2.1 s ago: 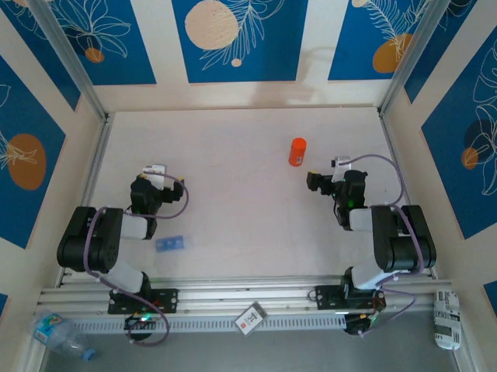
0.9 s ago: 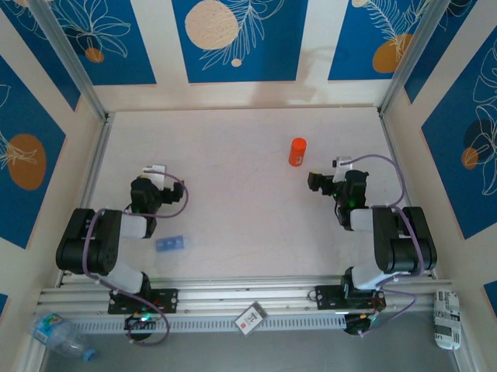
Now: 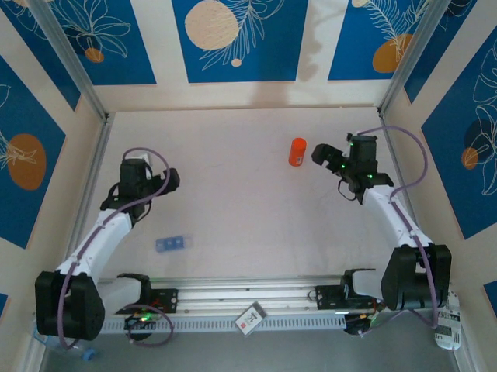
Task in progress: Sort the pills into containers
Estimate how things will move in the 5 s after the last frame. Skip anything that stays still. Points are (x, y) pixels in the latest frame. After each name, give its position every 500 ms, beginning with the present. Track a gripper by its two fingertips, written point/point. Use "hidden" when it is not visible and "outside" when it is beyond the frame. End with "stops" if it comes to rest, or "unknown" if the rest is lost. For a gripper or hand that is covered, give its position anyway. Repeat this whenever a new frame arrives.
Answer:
blue translucent pill organizer: (172, 243) (172, 243) (172, 243) (172, 243) (177, 243) (187, 242) (188, 242) (188, 242) (188, 242) (188, 242) (193, 229)
robot's left gripper: (147, 182)/(173, 175) (151, 221)/(178, 212) (151, 233)/(177, 222) (154, 237)/(180, 226) (161, 238)/(187, 227) (173, 234)/(199, 224) (167, 205)/(193, 195) (147, 178)/(169, 164) (147, 174)/(167, 158) stops
robot's right gripper: (318, 152)/(341, 163) (278, 168)/(303, 170) (271, 170)/(297, 170) (270, 171)/(296, 171) (269, 173)/(294, 174) (265, 177)/(291, 176) (235, 196)/(255, 186) (200, 237)/(211, 218) (192, 256)/(199, 236) (193, 251)/(197, 237) (199, 234)/(203, 225)

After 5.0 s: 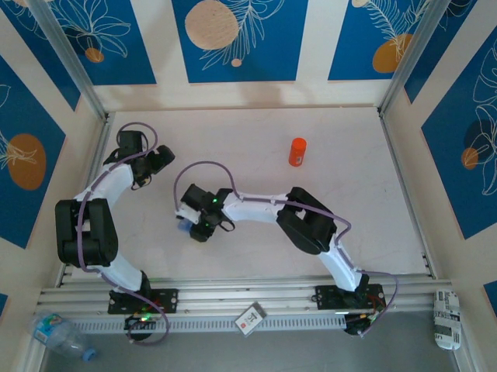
blue translucent pill organizer: (193, 229) (231, 202) (246, 190) (256, 182) (252, 180) (249, 180) (248, 180) (249, 180) (249, 182) (247, 188) (242, 202)
robot's left gripper: (149, 174)/(169, 158) (151, 169)/(169, 152) (174, 174)/(192, 160) (214, 174)/(229, 164) (231, 171)/(242, 160) (236, 172)/(246, 161) (237, 172)/(248, 161) (239, 173)/(250, 162) (242, 172)/(252, 160) (223, 163)/(235, 151) (202, 167)/(214, 152)
robot's right gripper: (199, 234)/(203, 225) (233, 206)/(241, 200) (250, 203)/(259, 199) (253, 189)/(261, 186) (247, 186)/(256, 184) (244, 187)/(253, 185) (244, 188)/(252, 186) (244, 189)/(252, 187) (244, 190)/(252, 188) (245, 193)/(253, 191) (238, 214)/(245, 209)

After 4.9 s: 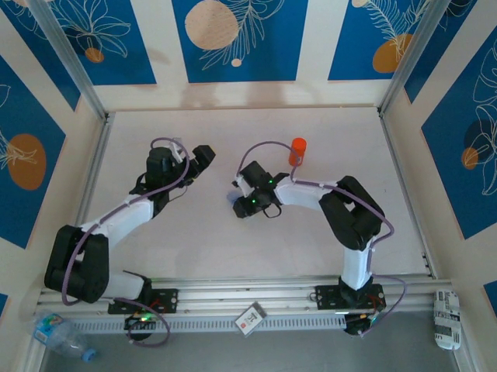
robot's left gripper: (202, 166)/(214, 152) (202, 167)/(214, 152) (203, 168)/(216, 154) (203, 166)/(218, 153) (200, 164)/(221, 159) (201, 174)/(226, 176) (215, 189)/(238, 199) (219, 196)/(240, 209) (215, 195)/(236, 207) (209, 180)/(231, 190) (211, 177)/(234, 186)
robot's right gripper: (239, 211)/(247, 207) (233, 217)/(246, 208) (239, 218)/(255, 208) (262, 207)/(279, 199) (262, 192)/(281, 189) (254, 195)/(273, 192) (253, 197)/(272, 194) stops

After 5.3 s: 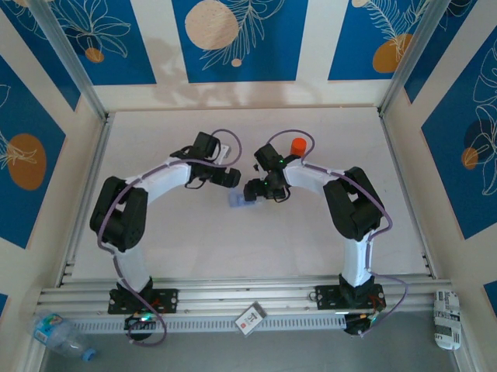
robot's left gripper: (212, 172)/(235, 179) (209, 164)/(233, 166) (208, 178)/(230, 177) (210, 190)/(231, 186) (211, 194)/(231, 189) (215, 198)/(234, 192) (218, 204)/(238, 198) (226, 196)/(245, 191) (223, 187)/(243, 183) (204, 173)/(226, 172) (200, 173)/(223, 172)
robot's right gripper: (249, 198)/(268, 197) (249, 200)/(268, 199) (246, 197)/(265, 197) (238, 200)/(256, 201) (251, 181)/(276, 183) (278, 175)/(303, 181) (294, 173)/(317, 184) (294, 181)/(317, 192) (294, 162)/(318, 173) (290, 141)/(313, 147) (288, 148)/(309, 151)

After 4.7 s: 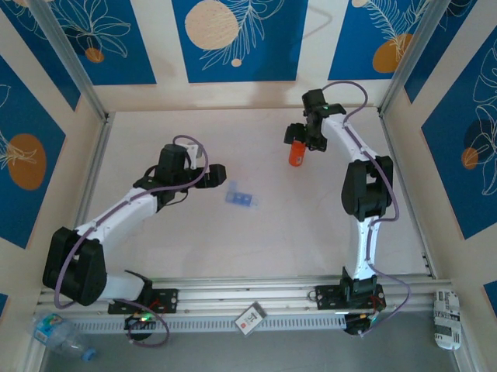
orange pill bottle: (297, 152) (297, 152) (297, 151) (290, 150) (268, 149) (255, 155) (247, 158) stops
robot's left gripper: (200, 173)/(223, 171) (200, 173)/(223, 172) (201, 174)/(223, 173) (202, 170)/(224, 172) (217, 152)/(237, 166) (237, 155)/(249, 175) (244, 156)/(253, 172) (247, 160)/(253, 171) (247, 157)/(254, 167) (246, 157)/(253, 166) (245, 163)/(251, 172)
robot's right gripper: (290, 142)/(312, 147) (288, 150)/(307, 153) (292, 150)/(304, 151) (286, 148)/(298, 150) (267, 148)/(278, 150) (257, 155)/(266, 157) (250, 158)/(259, 159) (247, 158)/(256, 160) (256, 151)/(271, 157) (269, 144)/(287, 157) (251, 141)/(270, 151)

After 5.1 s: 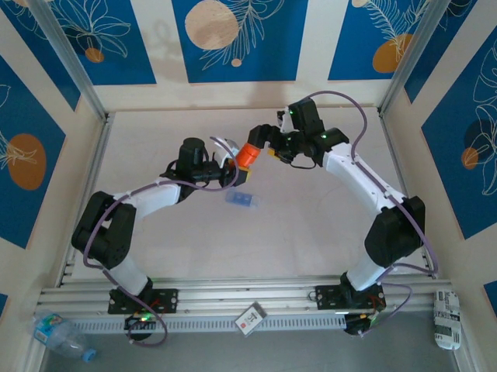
robot's right gripper: (249, 142)/(268, 152) (245, 145)/(260, 152) (245, 145)/(254, 147) (252, 140)/(265, 141) (257, 134)/(275, 147) (249, 140)/(266, 152) (244, 142)/(258, 151) (244, 143)/(252, 148) (248, 140)/(257, 141) (253, 131)/(267, 142) (242, 140)/(255, 149)

